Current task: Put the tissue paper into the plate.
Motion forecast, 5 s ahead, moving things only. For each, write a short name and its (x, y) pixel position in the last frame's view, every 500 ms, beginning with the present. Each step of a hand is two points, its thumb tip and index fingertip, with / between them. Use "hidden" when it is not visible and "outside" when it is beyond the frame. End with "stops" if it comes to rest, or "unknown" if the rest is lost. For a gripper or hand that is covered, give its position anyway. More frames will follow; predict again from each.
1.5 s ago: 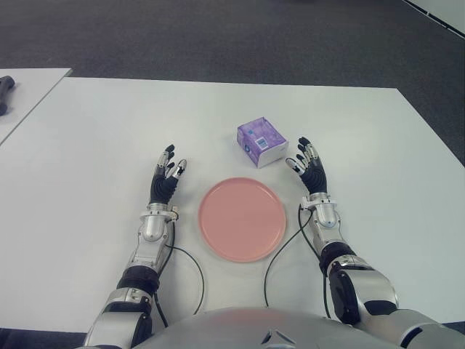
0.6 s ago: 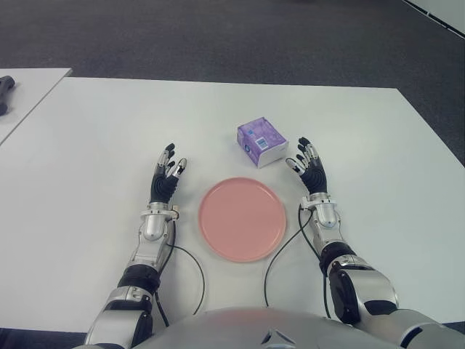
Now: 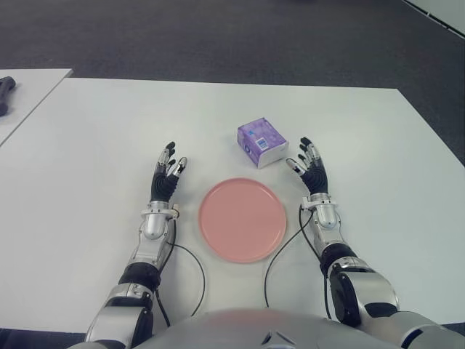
right robot hand: (287, 160)/(304, 138) (290, 131)/(314, 104) (294, 102)/(324, 69) (282, 95)/(311, 59) (260, 102)/(282, 66) (238, 109)/(254, 72) (231, 118)/(244, 83) (234, 130)/(245, 97) (246, 148)/(256, 118) (251, 153)/(262, 125) (254, 159)/(264, 128)

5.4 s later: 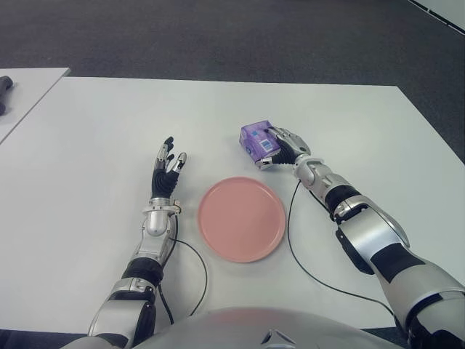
purple tissue pack: (264, 145) (267, 147) (273, 150) (284, 154) (284, 154) (280, 153) stops
right robot hand: (256, 164)/(265, 130) (262, 169)/(266, 132) (274, 174)/(270, 135) (297, 177)/(286, 140) (320, 181)/(307, 142) (316, 187)/(303, 147) (313, 190)/(301, 151) (317, 157)/(310, 110) (326, 114)/(329, 48) (322, 86)/(330, 23) (316, 59)/(327, 4)

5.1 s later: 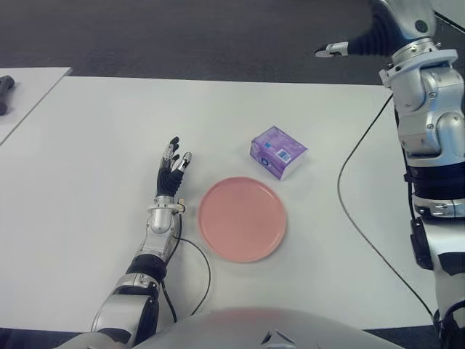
right robot hand: (315, 53)/(327, 0) (317, 51)/(330, 0) (275, 91)/(283, 44) (243, 129)/(247, 86) (251, 135)/(257, 94) (248, 138)/(254, 99) (254, 140)/(261, 102) (258, 142)/(266, 106) (263, 143)/(273, 107) (260, 152)/(269, 115) (257, 161)/(264, 123)

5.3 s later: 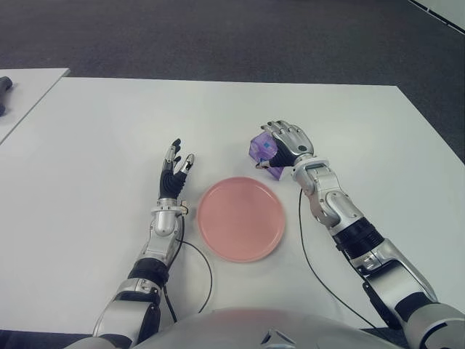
right robot hand: (256, 167)/(262, 127) (255, 169)/(262, 132) (256, 169)/(263, 133) (258, 166)/(265, 132) (259, 165)/(267, 131) (259, 165)/(267, 131) (259, 165)/(267, 131) (259, 166)/(267, 131) (261, 164)/(271, 129) (260, 164)/(271, 129) (255, 165)/(265, 132)

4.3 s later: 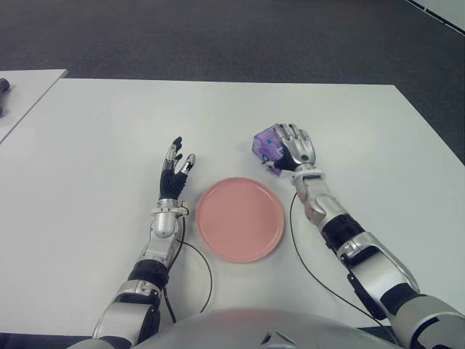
purple tissue pack: (278, 150) (275, 149) (272, 148) (271, 149) (272, 149) (271, 150) (271, 151) (271, 152) (270, 153) stops
right robot hand: (262, 163)/(274, 127) (257, 165)/(268, 131) (253, 167)/(262, 135) (252, 166)/(261, 135) (253, 166)/(262, 135) (253, 166)/(263, 135) (254, 166)/(264, 136) (253, 166)/(264, 136) (252, 167)/(264, 138) stops

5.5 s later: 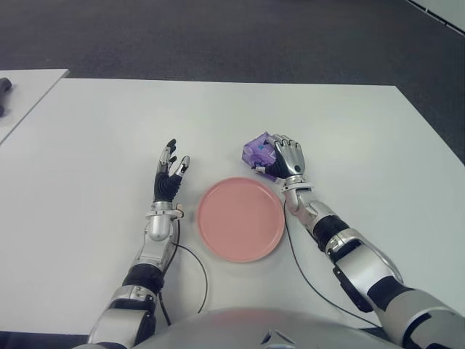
right robot hand: (253, 168)/(265, 140) (252, 148)/(269, 121) (256, 129)/(278, 97) (257, 127)/(279, 95) (257, 130)/(276, 97) (257, 134)/(273, 102) (256, 134)/(272, 105) (256, 135)/(271, 106) (255, 138)/(270, 110) (255, 145)/(268, 115) (249, 164)/(261, 134)

